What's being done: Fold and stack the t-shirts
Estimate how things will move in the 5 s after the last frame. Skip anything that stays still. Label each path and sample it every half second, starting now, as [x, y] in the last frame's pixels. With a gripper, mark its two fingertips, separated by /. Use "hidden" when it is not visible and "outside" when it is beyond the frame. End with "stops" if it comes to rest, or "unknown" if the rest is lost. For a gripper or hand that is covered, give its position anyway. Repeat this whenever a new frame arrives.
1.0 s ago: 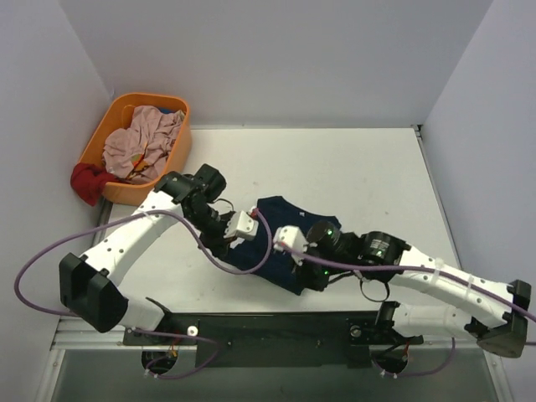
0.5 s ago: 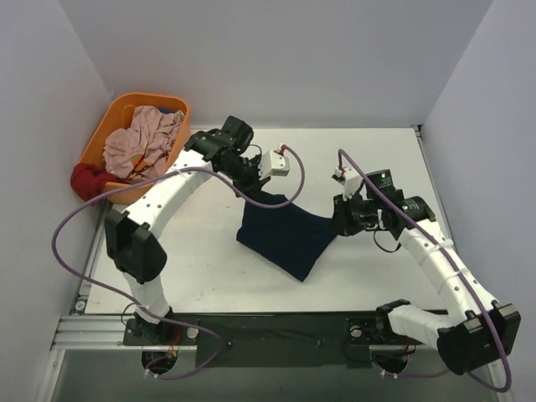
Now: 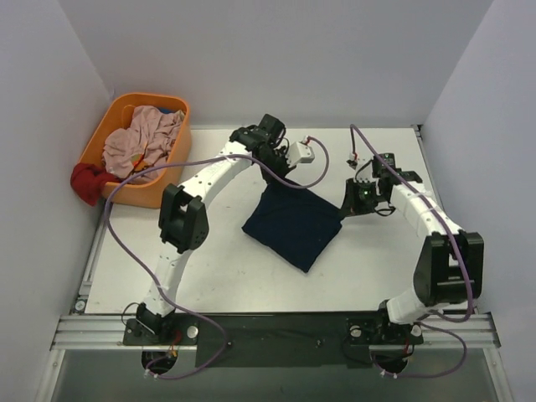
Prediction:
navy blue t-shirt: [293, 225] [292, 223] [292, 217] [293, 213] [296, 209] [296, 208] [296, 207] [302, 208] [316, 214] [361, 250] [398, 265]
robot's left gripper: [280, 182]/[280, 182] [279, 186]/[279, 186] [259, 155]/[269, 167] [275, 178]/[275, 178] [255, 178]/[255, 178] [248, 180]/[264, 187] [264, 206]/[264, 206] [261, 205]/[270, 204] [245, 192]/[260, 193] [241, 183]/[256, 185] [228, 171]/[243, 173]
robot's right gripper: [340, 215]/[342, 215] [338, 211]/[342, 211] [343, 191]/[354, 193] [316, 213]/[321, 214] [323, 192]/[332, 195] [326, 204]/[344, 211] [325, 213]/[330, 216] [332, 204]/[334, 206] [347, 220]/[350, 221] [390, 258]/[393, 258] [432, 272]/[435, 272]

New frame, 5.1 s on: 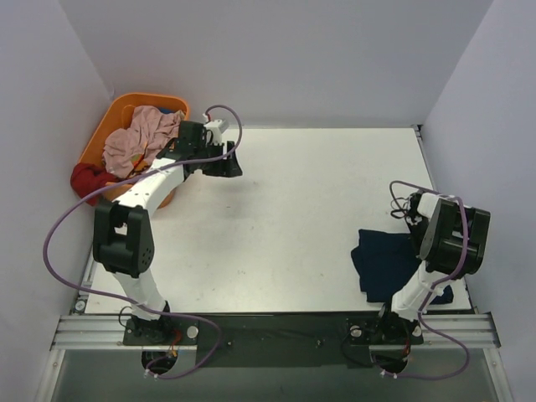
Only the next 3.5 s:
navy blue t-shirt: [403, 266] [415, 268] stops
robot's left gripper: [226, 171]/[242, 173] [220, 171]/[235, 173] [219, 172]/[234, 175] [195, 171]/[214, 176] [156, 186]/[181, 189] [156, 228]/[182, 229] [150, 233]/[177, 232] [151, 233]/[177, 232]
robot's right gripper: [436, 273]/[439, 272] [447, 273]/[455, 271] [444, 245]/[480, 241] [398, 202]/[435, 203] [359, 209]/[390, 210] [354, 216]/[384, 217] [356, 224]/[386, 226] [356, 225]/[386, 227]

